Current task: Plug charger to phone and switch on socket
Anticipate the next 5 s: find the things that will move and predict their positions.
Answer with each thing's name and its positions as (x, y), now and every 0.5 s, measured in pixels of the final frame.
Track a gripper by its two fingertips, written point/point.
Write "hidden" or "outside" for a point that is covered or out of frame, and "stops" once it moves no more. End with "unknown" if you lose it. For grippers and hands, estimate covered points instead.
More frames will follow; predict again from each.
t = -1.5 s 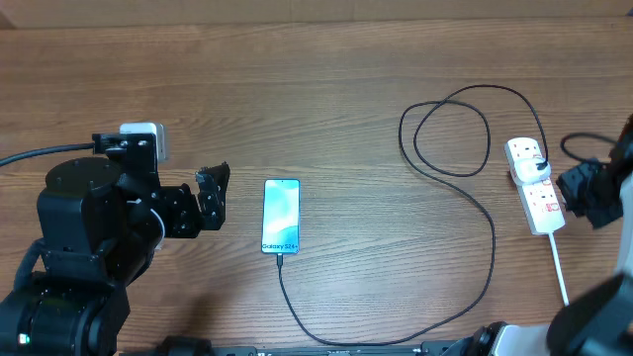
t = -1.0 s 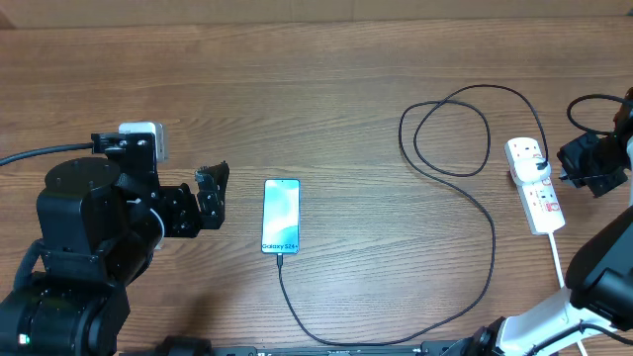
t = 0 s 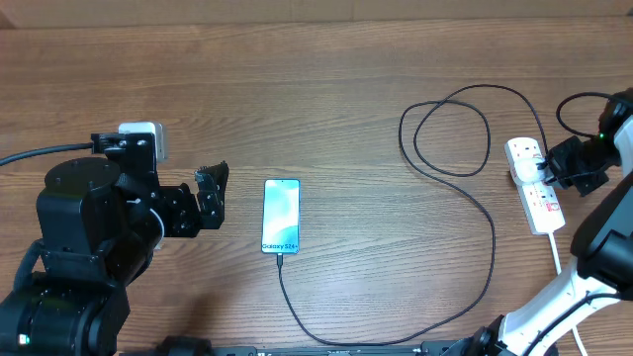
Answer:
robot's right gripper: (549, 181)/(549, 181) (549, 180)/(549, 180) (548, 182)/(548, 182) (547, 181)/(547, 181) (544, 185)/(544, 185) (566, 176)/(566, 176) (549, 181)/(572, 216) (531, 197)/(564, 250) (527, 162)/(567, 201) (481, 170)/(522, 174) (465, 195)/(506, 188)

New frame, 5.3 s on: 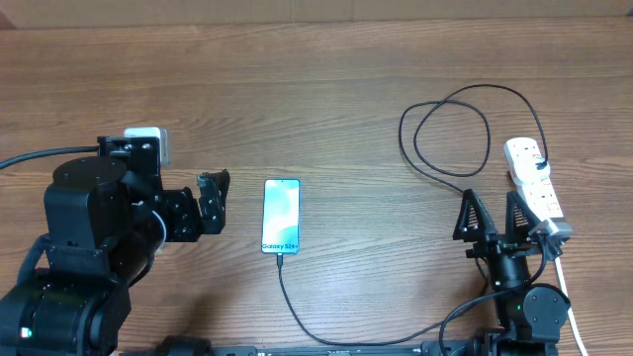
robot's left gripper: (158, 179)/(222, 178) (158, 179)/(222, 178) (158, 179)/(222, 178) (157, 179)/(221, 178) (143, 213)/(207, 215) (180, 209)/(234, 218) (190, 205)/(240, 213) (183, 206)/(235, 211) stops

